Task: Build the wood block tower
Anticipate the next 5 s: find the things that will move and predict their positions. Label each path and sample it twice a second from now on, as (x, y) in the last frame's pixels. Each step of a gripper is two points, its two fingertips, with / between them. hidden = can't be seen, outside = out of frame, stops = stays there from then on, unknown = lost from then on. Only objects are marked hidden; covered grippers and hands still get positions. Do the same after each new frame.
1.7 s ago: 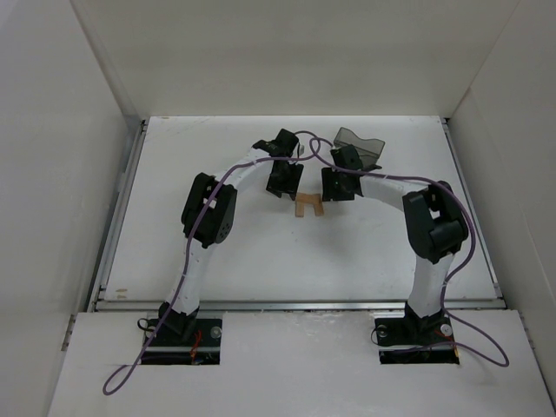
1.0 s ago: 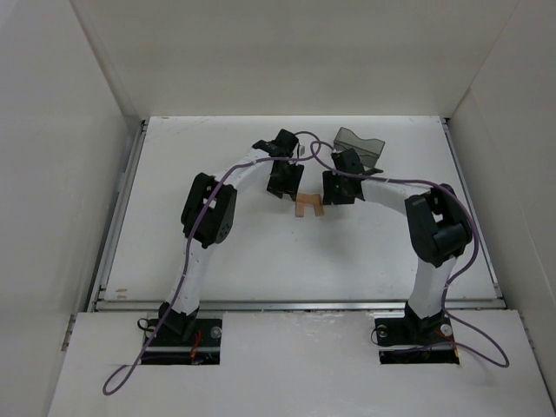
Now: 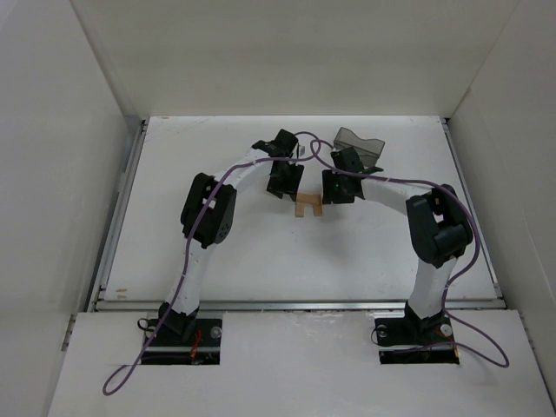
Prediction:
robot's left gripper: (284, 198)/(295, 200) (284, 198)/(295, 200) (284, 198)/(295, 200) (284, 198)/(295, 200) (283, 198)/(295, 200) (278, 197)/(290, 199) (277, 197)/(290, 199) (277, 197)/(289, 199) (277, 197)/(289, 199) (277, 197)/(289, 199) (260, 183)/(273, 186)
robot's right gripper: (323, 202)/(335, 202) (321, 199)/(333, 199) (321, 198)/(333, 197) (321, 197)/(333, 196) (322, 196)/(334, 196) (324, 202)/(337, 202) (325, 201)/(337, 201) (325, 196)/(337, 196) (322, 196)/(334, 196) (323, 196)/(335, 196) (335, 181)/(347, 181)

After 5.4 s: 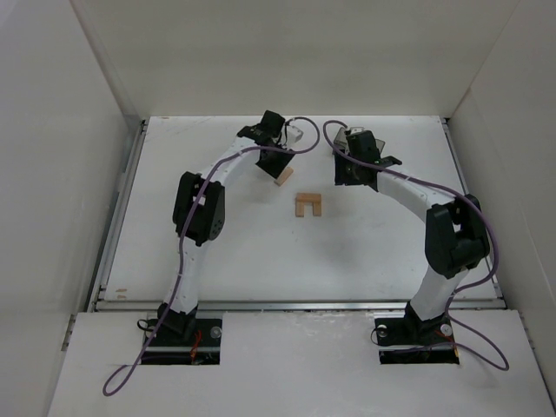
wooden block: (284, 176) (284, 176) (282, 176) (278, 171) (303, 185) (311, 215) stops
robot's left gripper: (266, 168)/(277, 176) (277, 169)/(288, 178) (284, 175)/(287, 178) (278, 169)/(283, 173) (304, 180)/(306, 185) (313, 212)/(315, 218) (309, 212)/(311, 218) (309, 205)/(311, 211) (313, 201)/(314, 207) (312, 207)/(312, 214) (311, 208)/(312, 214)
robot's right gripper: (336, 179)/(349, 179) (337, 180)/(350, 179) (339, 181)/(352, 180) (338, 181)/(351, 179) (354, 164)/(368, 163) (382, 164)/(396, 164) (383, 163)/(398, 163) (383, 163)/(398, 163) stops

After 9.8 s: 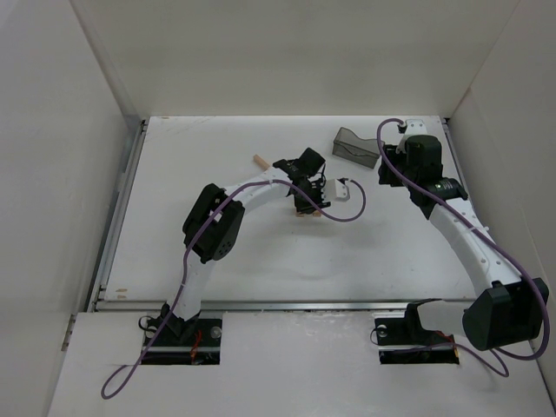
robot's left gripper: (311, 206)/(312, 212) (311, 205)/(312, 213) (310, 204)/(311, 212) (309, 204)/(310, 214) (307, 203)/(309, 213) (306, 202)/(307, 212) (306, 203)/(309, 213) (272, 142)/(284, 147) (247, 148)/(268, 148) (254, 158)/(265, 158) (261, 160)/(264, 160)
robot's right gripper: (380, 170)/(394, 169) (380, 170)/(394, 169) (380, 170)/(394, 169) (379, 170)/(394, 169) (378, 170)/(393, 169) (378, 170)/(392, 169) (378, 169)/(393, 169) (374, 171)/(392, 170) (372, 171)/(390, 172) (371, 168)/(389, 169) (368, 168)/(386, 169)

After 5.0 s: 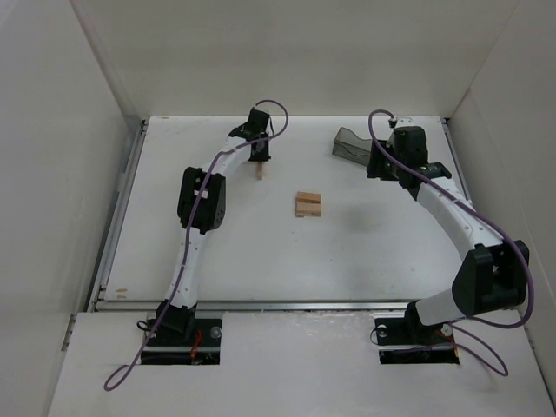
wooden block: (260, 169) (273, 138) (287, 130) (287, 137) (287, 137) (287, 137) (289, 141) (304, 158) (310, 188) (310, 195) (309, 200)
robot's left gripper: (261, 160)/(264, 160) (280, 133)/(284, 132) (289, 116)/(293, 116) (289, 123)/(293, 122) (289, 122)/(293, 121) (290, 122)/(294, 122) (285, 126)/(295, 124) (249, 126)/(275, 120) (194, 119)/(226, 108) (194, 123)/(226, 112) (197, 125)/(228, 115)
robot's right gripper: (368, 168)/(386, 169) (339, 155)/(354, 153) (286, 150)/(300, 148) (282, 139)/(296, 140) (280, 138)/(293, 139) (282, 139)/(289, 140) (282, 142)/(288, 143) (306, 153)/(313, 154) (309, 192)/(316, 192) (309, 206)/(316, 207) (307, 204)/(314, 204)

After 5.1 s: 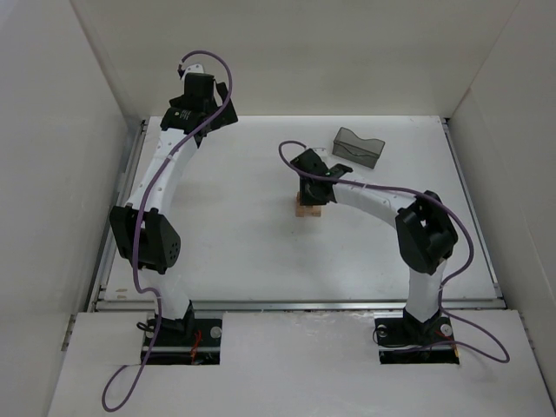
robot's left gripper: (197, 126)/(229, 116) (199, 128)/(230, 117) (200, 129)/(231, 119) (201, 131)/(232, 121) (201, 131)/(232, 121) (202, 131)/(233, 121) (207, 131)/(237, 123) (208, 139)/(236, 136) (235, 163)/(259, 167) (256, 187)/(277, 193) (270, 185)/(290, 191)
robot's right gripper: (306, 201)/(313, 201) (307, 200)/(314, 200) (307, 202)/(314, 201) (306, 202)/(313, 202) (306, 202)/(313, 202) (304, 203)/(315, 202) (303, 197)/(315, 197) (312, 183)/(325, 182) (326, 191)/(338, 192) (323, 192)/(334, 193) (327, 190)/(339, 192)

